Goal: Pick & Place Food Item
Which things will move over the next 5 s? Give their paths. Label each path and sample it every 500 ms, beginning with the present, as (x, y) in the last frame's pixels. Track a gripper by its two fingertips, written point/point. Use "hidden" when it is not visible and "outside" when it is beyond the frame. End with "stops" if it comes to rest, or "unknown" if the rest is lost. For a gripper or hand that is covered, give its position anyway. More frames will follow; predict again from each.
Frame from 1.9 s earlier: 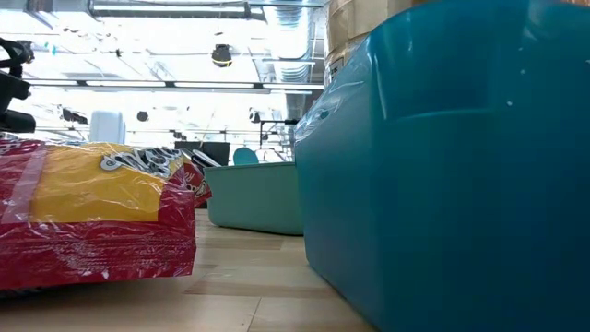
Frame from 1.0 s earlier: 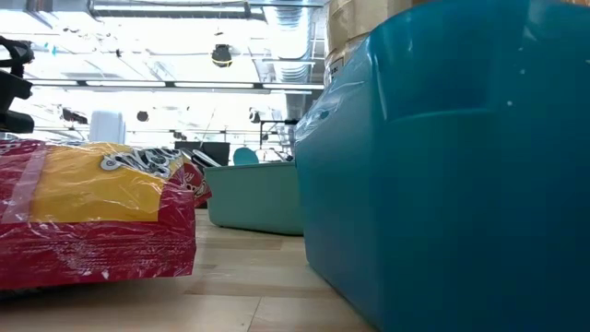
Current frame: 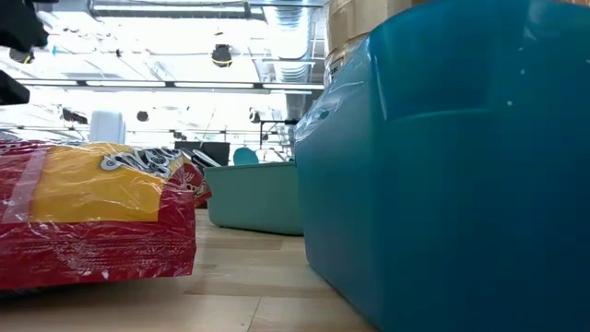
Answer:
red and yellow ramen packet: hidden hidden (3, 125) (46, 79) (133, 31) (215, 13) (251, 15) (251, 35) (238, 62) (245, 66) (298, 96)
robot's left gripper: outside outside outside outside outside outside outside outside (249, 23)/(249, 23) (253, 28)/(253, 28) (306, 57)/(306, 57)

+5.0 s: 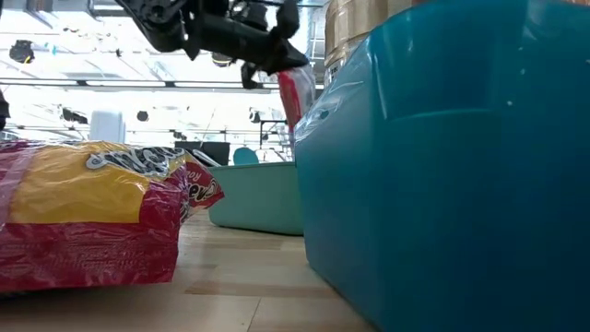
red and yellow ramen packet: (298, 96) (296, 126) (294, 155) (293, 174) stops
robot's left gripper: (306, 57)/(306, 57) (314, 105)/(314, 105) (305, 142)/(306, 142) (299, 149)/(299, 149) (298, 151)/(307, 149) (303, 150)/(317, 142) (301, 104)/(314, 92) outside outside outside (53, 76)/(53, 76)

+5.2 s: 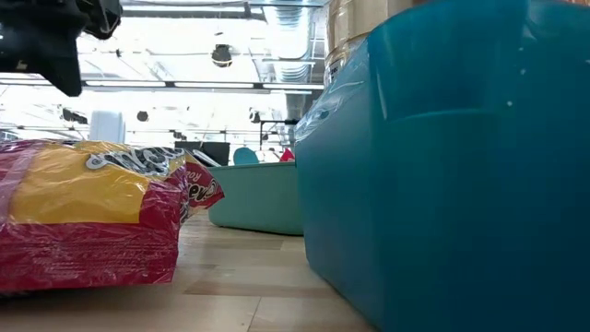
robot's left gripper: (74, 95)/(74, 95) (166, 72)/(166, 72) (208, 69)/(208, 69) (113, 118)/(113, 118) (49, 155)/(49, 155) (79, 159)/(76, 159) (107, 163)/(44, 152) (108, 174)/(19, 158) (102, 207)/(14, 201) (98, 209)/(31, 204) (71, 208)/(28, 203)

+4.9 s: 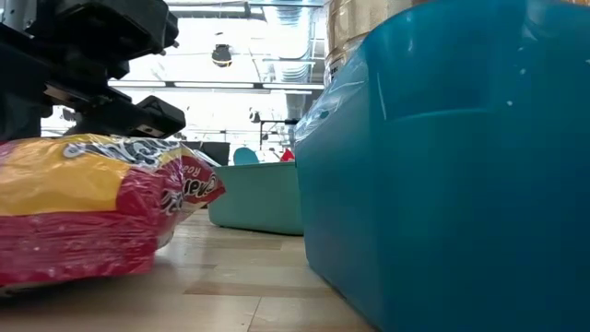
red and yellow ramen packet: (88, 207) (87, 203) (87, 205) (147, 116) (214, 32) (238, 40) (264, 44) (283, 52) (305, 74) (319, 93) (321, 93)
robot's left gripper: (75, 208)/(23, 203) (56, 204)/(50, 204) (61, 191)/(61, 191) (136, 41)/(136, 41) outside outside (258, 6)/(258, 6) (271, 20)/(271, 20) (305, 46)/(305, 46) (319, 71)/(319, 71) (321, 69)/(321, 69)
robot's right gripper: (394, 96)/(399, 102) (394, 96)/(399, 102) (394, 96)/(399, 102) (394, 96)/(399, 102) (394, 96)/(399, 102) (394, 96)/(399, 102) (394, 96)/(399, 102) (394, 96)/(399, 102) (394, 96)/(399, 102) (390, 84)/(393, 92) (379, 61)/(381, 72)

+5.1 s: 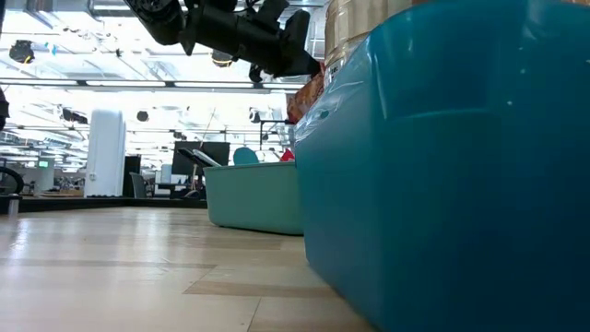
red and yellow ramen packet: (321, 93) (321, 93) (321, 93) (322, 93) (323, 94) (324, 94) hidden hidden (337, 109) (328, 118) (312, 129)
robot's left gripper: (321, 69)/(321, 69) (322, 68)/(322, 68) (322, 68)/(322, 68) (322, 67)/(322, 67) (322, 67)/(322, 67) (318, 70)/(324, 67) (301, 69)/(312, 62) (286, 42)/(295, 32) (284, 30)/(292, 20) stops
robot's right gripper: (378, 58)/(380, 73) (364, 55)/(368, 81) (354, 66)/(357, 93) (355, 74)/(357, 86) (356, 80)/(356, 80) (356, 80)/(356, 80) (357, 79)/(357, 79) (361, 79)/(361, 79) (351, 70)/(351, 70) (323, 87)/(323, 87) (315, 115)/(315, 115)

